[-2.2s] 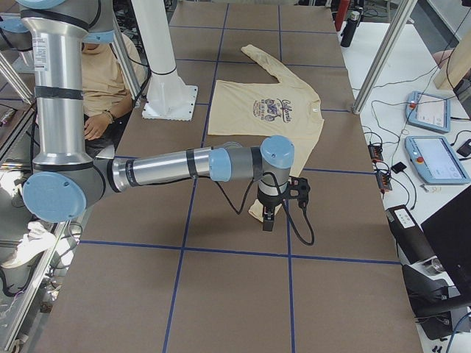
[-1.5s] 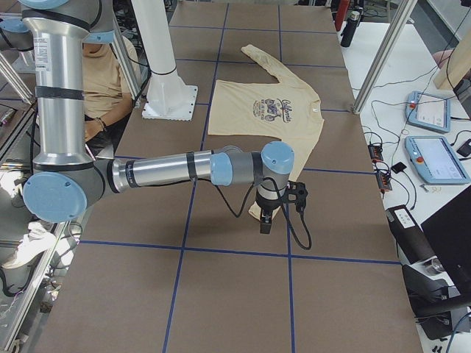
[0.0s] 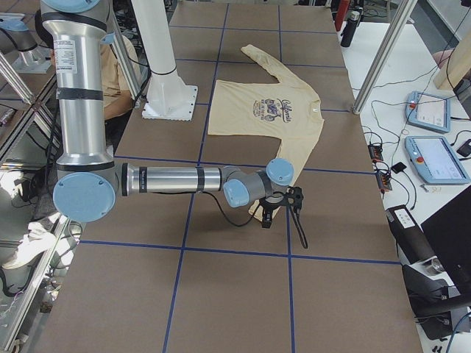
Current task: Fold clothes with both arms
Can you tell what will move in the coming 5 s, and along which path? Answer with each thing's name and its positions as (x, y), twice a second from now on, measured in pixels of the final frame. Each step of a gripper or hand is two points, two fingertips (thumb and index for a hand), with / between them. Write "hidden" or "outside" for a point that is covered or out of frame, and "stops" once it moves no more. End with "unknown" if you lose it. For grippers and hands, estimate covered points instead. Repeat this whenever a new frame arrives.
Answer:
yellow long-sleeved printed shirt: (270, 118) (270, 118) (270, 118) (270, 118) (270, 118) (270, 118) (270, 118) (270, 116) (270, 113) (271, 110) (270, 107)
thin stick with green handle: hidden hidden (72, 119) hidden hidden hidden hidden hidden hidden (96, 136) (96, 136)
hand on the left: outside outside (62, 76)/(56, 75) outside outside outside outside outside outside (76, 112)/(73, 118) (78, 113)/(76, 119)
robot's right gripper: (265, 204)/(264, 224) (267, 207)/(264, 225) (269, 211)/(266, 227) (267, 216)/(265, 230) (267, 218)/(265, 229) (268, 222)/(268, 222) (269, 215)/(269, 215) (275, 194)/(275, 194) (287, 141)/(287, 141) (295, 105)/(295, 105) (300, 80)/(300, 80)

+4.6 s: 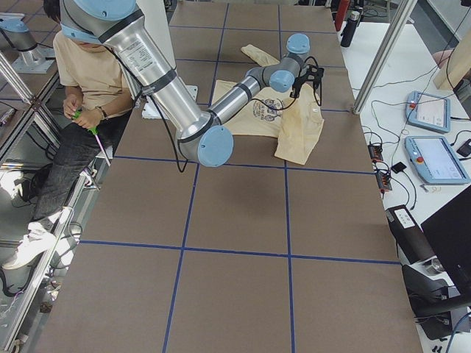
robot's left gripper: outside/(266, 0) outside/(266, 0) outside outside outside outside outside/(267, 3) (264, 16)/(262, 19) (255, 30)/(254, 34) (253, 36)/(252, 39) (253, 40)/(252, 43)
robot's right gripper: (297, 97)/(297, 97) (300, 75)/(300, 75) (294, 63)/(294, 63) (291, 68)/(291, 68) (290, 67)/(290, 67) (288, 66)/(288, 68) (291, 56)/(288, 68) (290, 81)/(284, 95) (288, 104)/(282, 119) (287, 110)/(281, 125) (288, 110)/(281, 126)

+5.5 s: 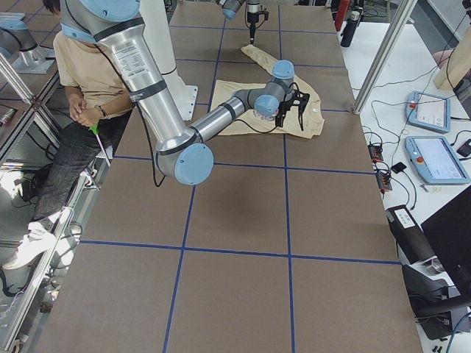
hand on the left: (81, 113)/(79, 119) (80, 112)/(78, 118) (78, 111)/(77, 118) (76, 109)/(74, 115) (71, 103)/(67, 108) (69, 74)/(66, 72) (68, 54)/(65, 49) (71, 56)/(68, 51) (74, 58)/(72, 54) (81, 57)/(80, 53) (85, 80)/(84, 80)
robot's left gripper: (253, 42)/(252, 44) (252, 44)/(251, 46) (251, 45)/(251, 47) (251, 46)/(251, 46) (250, 44)/(250, 44) (266, 47)/(266, 47) (282, 51)/(282, 51) (285, 64)/(285, 64) (290, 77)/(290, 77) (290, 87)/(290, 87) (292, 95)/(292, 96)
robot's right gripper: (288, 111)/(281, 126) (287, 112)/(281, 127) (287, 113)/(280, 128) (287, 112)/(281, 127) (290, 116)/(283, 131) (291, 133)/(285, 149) (292, 146)/(286, 162) (293, 149)/(287, 166) stops

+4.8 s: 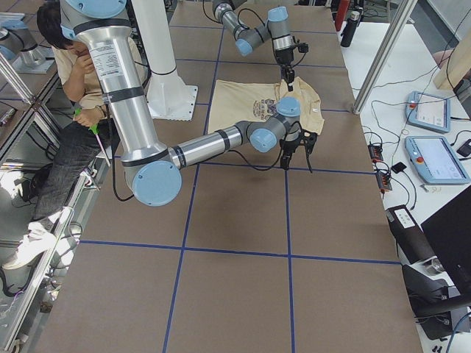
hand on the left: (87, 54)/(86, 50) (83, 112)/(82, 118) (78, 118)/(79, 126) (74, 118)/(76, 128) (73, 119)/(75, 129) (73, 119)/(75, 130) (74, 122)/(76, 131) (75, 125)/(77, 133) (76, 128)/(78, 135) (77, 131)/(79, 138) (77, 133)/(80, 139)
robot's left gripper: (291, 92)/(291, 92) (291, 97)/(293, 97) (283, 86)/(286, 86) (264, 60)/(266, 59) (257, 47)/(260, 46) stops
robot's right gripper: (292, 153)/(286, 169) (292, 153)/(286, 169) (285, 142)/(278, 157) (260, 127)/(251, 141) (242, 121)/(232, 134) (231, 123)/(220, 135) (217, 128)/(207, 140) (214, 129)/(204, 139) stops

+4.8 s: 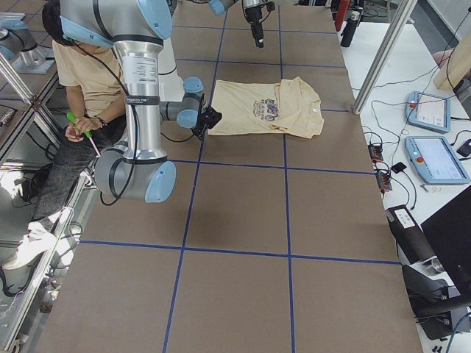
hand on the left: (77, 133)/(80, 139) (77, 133)/(80, 139) (77, 132)/(80, 139) (76, 131)/(78, 138) (74, 130)/(76, 137) (74, 130)/(76, 136) (74, 130)/(76, 137) (75, 133)/(78, 139) (74, 131)/(77, 137) (72, 126)/(73, 132) (72, 124)/(72, 131)
robot's left gripper: (259, 48)/(262, 49) (259, 48)/(262, 49) (259, 48)/(261, 49) (246, 57)/(250, 60) (223, 70)/(227, 74) (217, 77)/(219, 81) (216, 80)/(218, 83) (216, 80)/(218, 83) (216, 80)/(218, 83) (217, 81)/(218, 81) (216, 73)/(216, 73)
robot's right gripper: (211, 128)/(202, 137) (209, 132)/(206, 135) (211, 132)/(211, 132) (211, 127)/(211, 127) stops

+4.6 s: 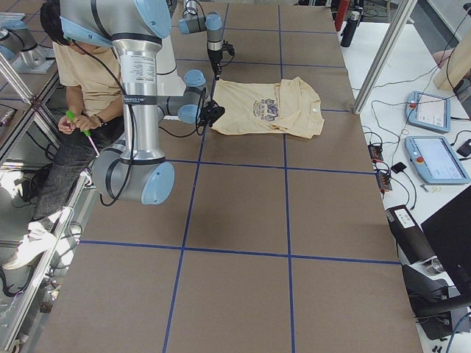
yellow long-sleeved printed shirt: (266, 108) (266, 107) (265, 106) (265, 105) (273, 104) (281, 104) stops
hand on the left: (71, 124)/(72, 131) (72, 124)/(73, 131) (72, 124)/(73, 131) (72, 124)/(74, 131) (76, 129)/(77, 136) (79, 134)/(81, 140) (79, 134)/(81, 140) (77, 132)/(79, 138) stops
robot's left gripper: (218, 80)/(218, 80) (213, 71)/(213, 71) (209, 63)/(209, 63) (228, 57)/(228, 57) (250, 58)/(250, 58) (268, 57)/(268, 57) (282, 65)/(282, 65) (289, 69)/(289, 69) (294, 72)/(294, 72) stops
robot's right gripper: (211, 126)/(211, 126) (208, 124)/(208, 124) (202, 114)/(202, 114) (222, 109)/(222, 109) (263, 105)/(263, 105) (291, 103)/(291, 103) (302, 107)/(302, 107) (304, 116)/(304, 116) (304, 123)/(304, 123) stops

